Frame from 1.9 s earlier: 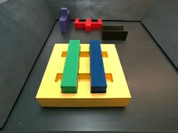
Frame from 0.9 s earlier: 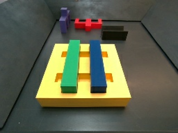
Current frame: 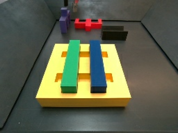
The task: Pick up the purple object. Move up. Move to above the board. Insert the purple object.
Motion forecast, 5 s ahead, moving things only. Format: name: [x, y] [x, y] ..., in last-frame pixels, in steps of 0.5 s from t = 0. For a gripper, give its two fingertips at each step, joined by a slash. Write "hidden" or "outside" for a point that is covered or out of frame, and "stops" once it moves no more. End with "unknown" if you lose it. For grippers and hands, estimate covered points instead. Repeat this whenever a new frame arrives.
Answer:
purple three-legged block: [65, 20] [65, 20] [65, 20] [65, 20] [65, 20] [65, 20] [64, 20] [64, 20] [64, 21] [63, 15] [62, 2]
robot gripper: [75, 12]/[66, 6] [72, 12]/[68, 6] [67, 12]/[67, 6] [66, 16]/[67, 9] [64, 17]/[67, 10] [63, 16]/[66, 10] [64, 15]/[65, 10] [64, 14]/[65, 11] [64, 15]/[65, 12] [63, 8]/[64, 5] outside

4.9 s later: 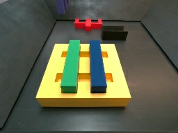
purple three-legged block: [62, 2] hidden hidden [92, 0] [87, 0] [85, 0] [84, 5] [83, 28] [83, 44] [82, 53] [82, 55]
robot gripper: outside outside outside outside outside outside outside [94, 16]/[72, 15] [93, 36]/[73, 36] [92, 45]/[72, 45] [91, 48]/[72, 48]

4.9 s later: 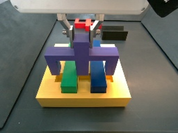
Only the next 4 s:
purple three-legged block: [82, 55] [83, 55] [85, 55] [84, 59] [83, 63] [83, 64] [82, 66] [83, 66] [85, 69]
robot gripper: [91, 48]/[72, 48] [93, 48]/[74, 48] [95, 47]/[75, 47] [93, 53]/[74, 53] [92, 57]/[74, 57] [92, 58]/[74, 58] [92, 60]/[74, 60] [92, 60]/[76, 60] [94, 64]/[78, 63]

